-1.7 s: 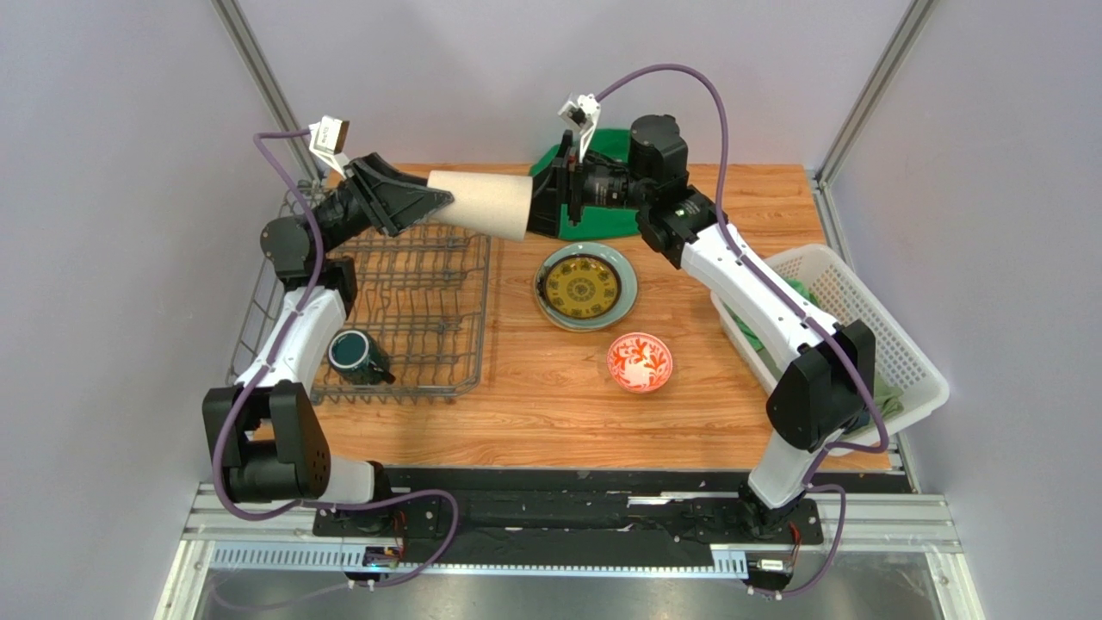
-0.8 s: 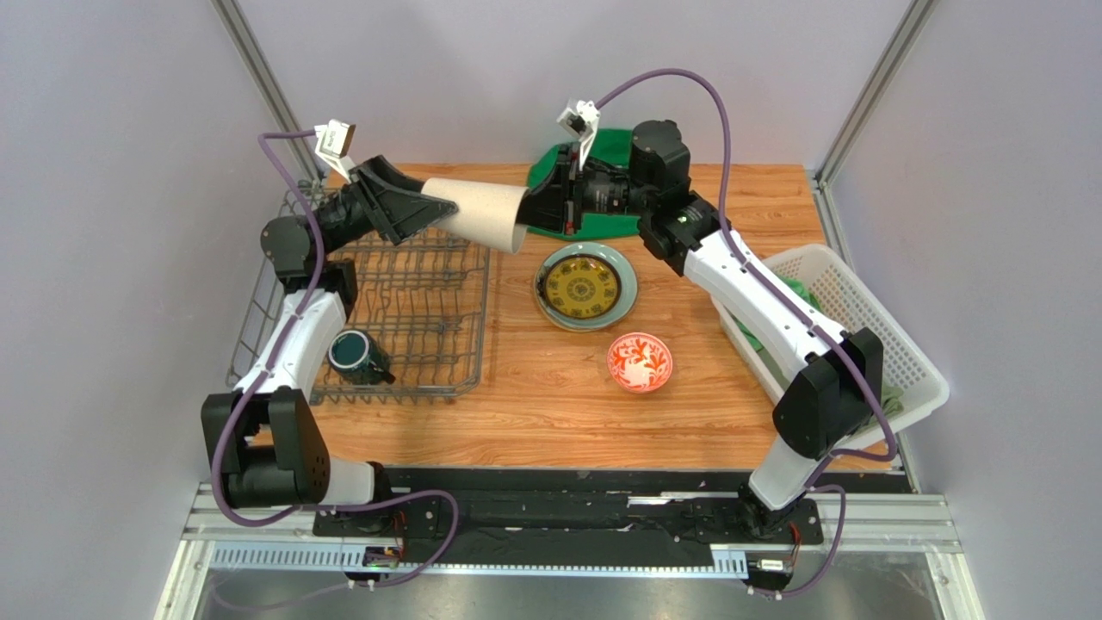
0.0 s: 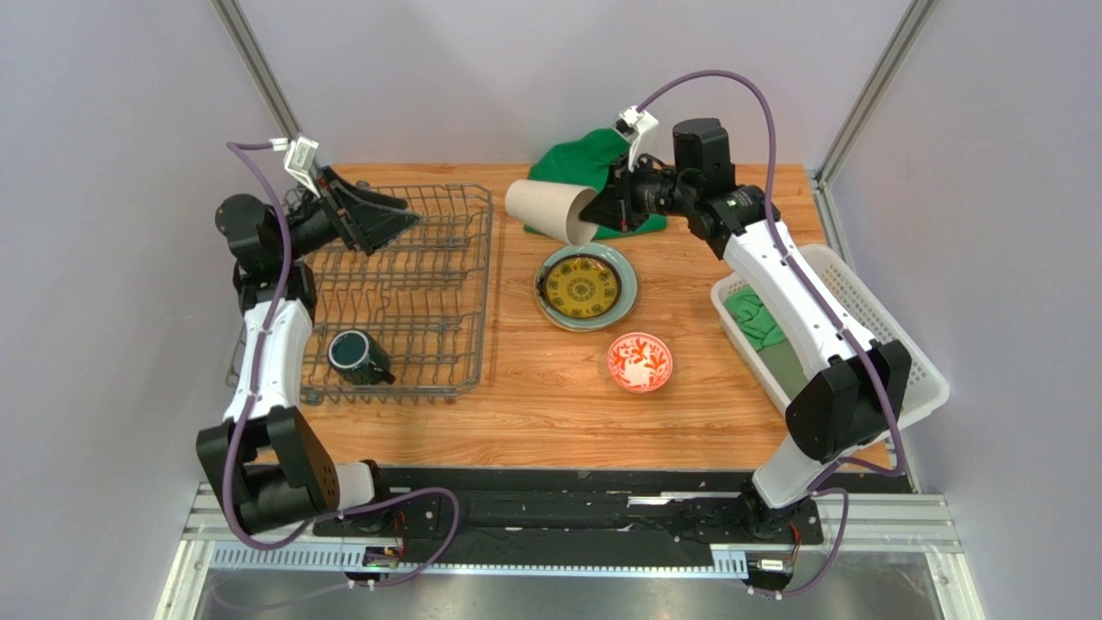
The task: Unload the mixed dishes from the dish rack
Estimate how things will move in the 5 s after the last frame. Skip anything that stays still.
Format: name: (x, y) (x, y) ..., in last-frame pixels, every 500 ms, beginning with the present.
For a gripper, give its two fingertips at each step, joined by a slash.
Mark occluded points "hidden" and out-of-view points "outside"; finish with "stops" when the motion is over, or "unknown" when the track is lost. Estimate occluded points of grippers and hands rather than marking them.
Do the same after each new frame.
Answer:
beige cup: (551, 210) (625, 237) (684, 262) (675, 276) (672, 277) (672, 282) (674, 287) stops
robot's left gripper: (407, 202)/(420, 215) (386, 230)/(416, 248) (383, 244)/(415, 264) (385, 248)/(415, 269) stops
robot's right gripper: (584, 214)/(585, 213) (659, 246)/(660, 246) (705, 265)/(706, 265) (697, 278)/(699, 277) (696, 279)/(697, 278) (695, 279)/(697, 278) (696, 285)/(698, 284) (696, 287)/(698, 285) (692, 289)/(702, 283) (688, 285)/(707, 275) (688, 282)/(710, 271)

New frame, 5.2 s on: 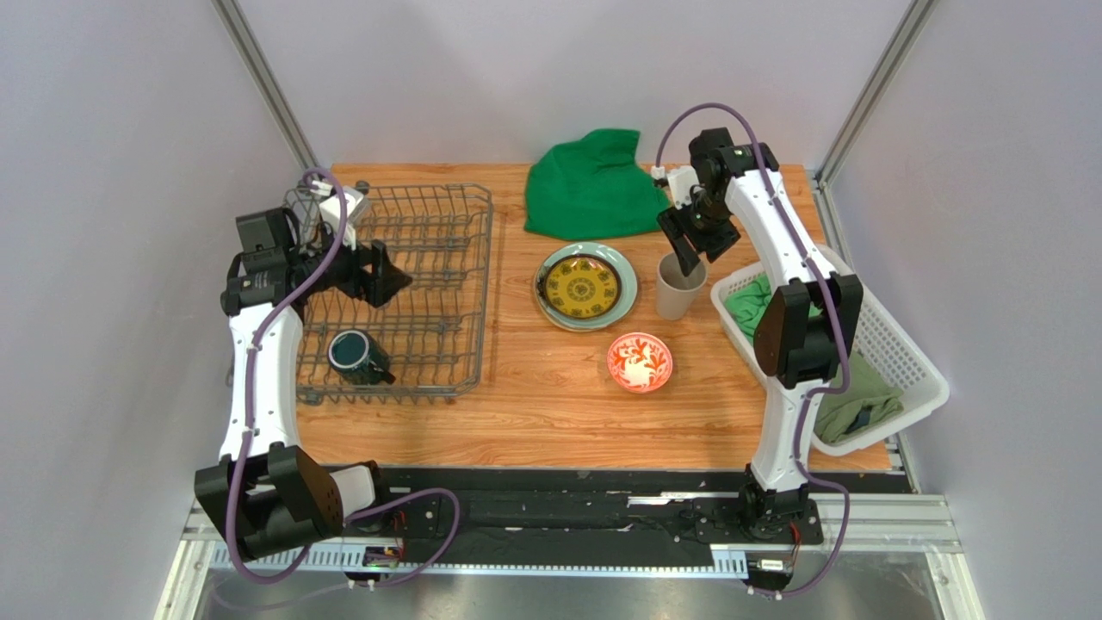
robot's left gripper: (379, 257)/(411, 277) (356, 264)/(393, 286) (356, 289)/(382, 329) (374, 318)/(376, 364) (375, 333)/(368, 377) (380, 340)/(371, 381) (389, 345)/(381, 380) (395, 347)/(387, 379) (406, 358)/(399, 381) (403, 361)/(397, 379) (392, 370)/(389, 379)
robot's right gripper: (687, 273)/(710, 261) (689, 250)/(715, 236) (680, 269)/(707, 254) (671, 285)/(697, 270) (669, 288)/(695, 273) (667, 290)/(692, 275) (667, 291)/(692, 276) (666, 293)/(692, 278) (666, 298)/(691, 284) stops

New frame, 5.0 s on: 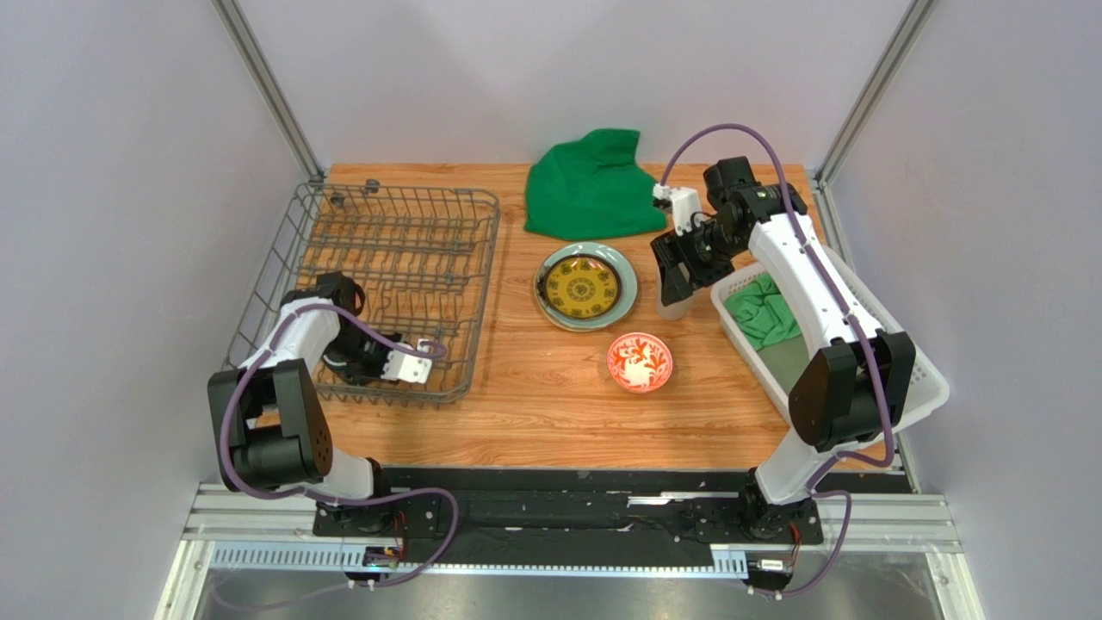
dark green mug: (351, 358) (350, 357) (388, 331) (399, 329) (410, 315) (429, 307) (450, 311) (460, 315) stops
robot's left gripper: (392, 370)/(389, 379) (391, 366)/(388, 371) (390, 310)/(390, 316) (395, 312)/(395, 318) (399, 291)/(400, 298) (414, 289)/(416, 295) (429, 293)/(431, 299) (439, 293)/(440, 299) stops
robot's right gripper: (665, 302)/(690, 288) (665, 306)/(690, 293) (664, 306)/(689, 293) (663, 307)/(687, 293) (631, 275)/(656, 259) (568, 260)/(591, 246) (521, 263)/(541, 245) (494, 284)/(511, 266) (470, 311)/(485, 290) (468, 318)/(474, 309) (474, 316)/(475, 314)

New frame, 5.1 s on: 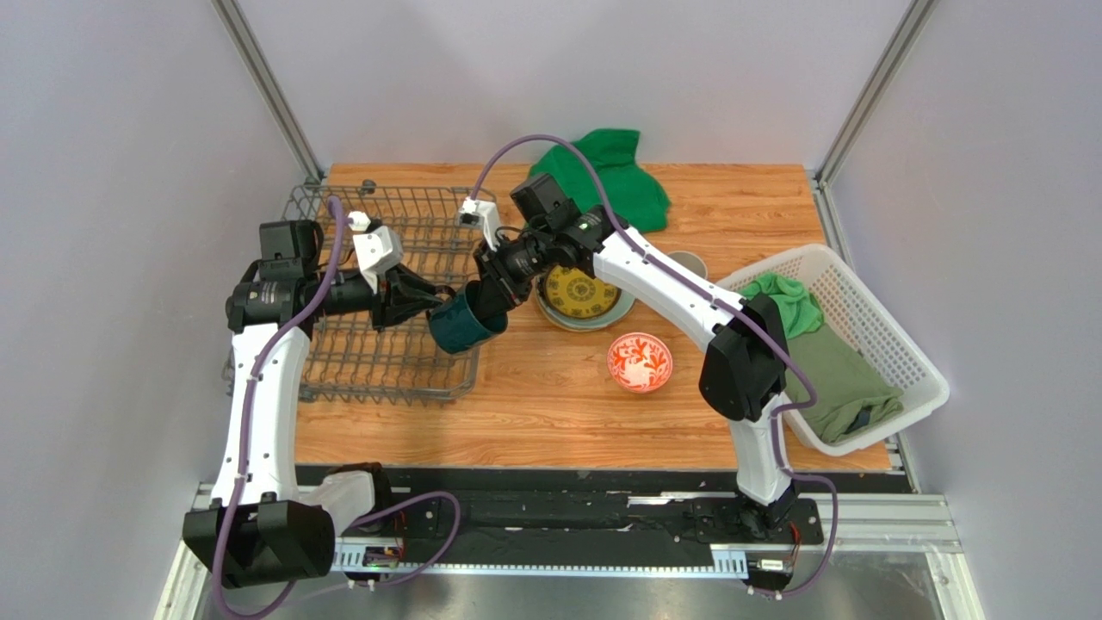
dark green mug: (467, 319) (484, 319) (519, 310) (558, 323) (570, 339) (568, 348) (565, 351) stops
robot's left gripper: (442, 291)/(445, 301) (437, 269)/(450, 314) (426, 273)/(445, 320) (421, 283)/(440, 326) (418, 288)/(438, 329) (418, 293)/(438, 333) (418, 297)/(438, 337) stops
robot's right gripper: (475, 317)/(476, 314) (484, 321)/(485, 319) (531, 307)/(533, 304) (574, 317)/(576, 314) (586, 334)/(588, 331) (585, 344)/(587, 341) (581, 345)/(584, 342) (575, 344)/(577, 342) stops

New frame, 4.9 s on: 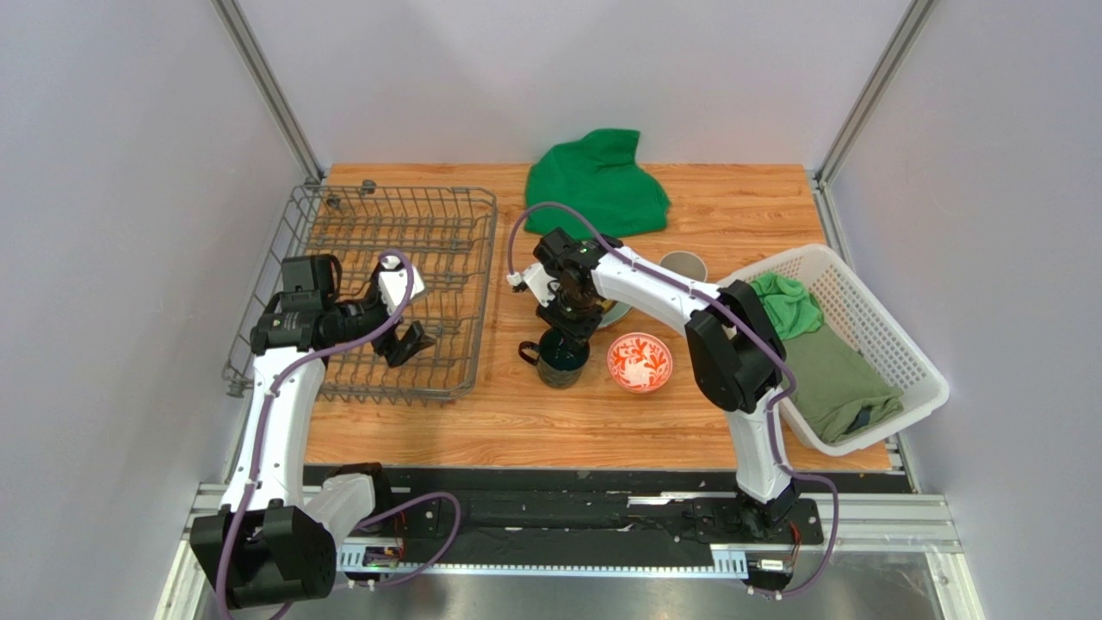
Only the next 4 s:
robot's left gripper: (418, 302)/(436, 341) (417, 304)/(436, 342) (417, 301)/(436, 339) (410, 290)/(434, 326) (393, 271)/(428, 302) (380, 250)/(421, 268) (373, 218)/(416, 231) (374, 191)/(420, 201) (374, 184)/(421, 195)
robot's right gripper: (576, 351)/(578, 348) (573, 355)/(579, 347) (570, 349)/(588, 323) (567, 335)/(594, 297) (582, 283)/(620, 257) (624, 214)/(673, 201) (659, 198)/(715, 193) (688, 197)/(746, 195) (699, 184)/(760, 185)

